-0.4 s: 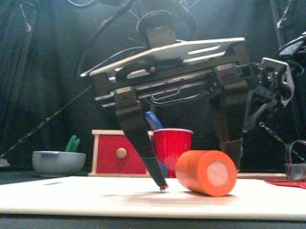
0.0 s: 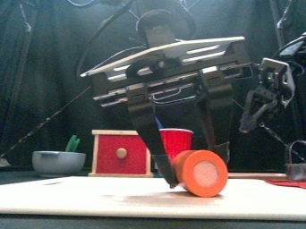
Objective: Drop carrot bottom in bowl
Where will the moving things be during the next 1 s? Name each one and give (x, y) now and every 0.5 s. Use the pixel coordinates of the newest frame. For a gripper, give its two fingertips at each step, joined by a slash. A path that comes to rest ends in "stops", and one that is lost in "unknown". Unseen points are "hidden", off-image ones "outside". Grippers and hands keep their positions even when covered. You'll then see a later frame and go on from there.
orange carrot piece: (200, 173) (113, 95) (55, 102)
left gripper: (174, 186)/(219, 178) (99, 105)/(132, 102) (49, 105)/(68, 107)
right gripper: (240, 131)/(245, 132) (243, 133)/(248, 135) (250, 138)/(255, 140)

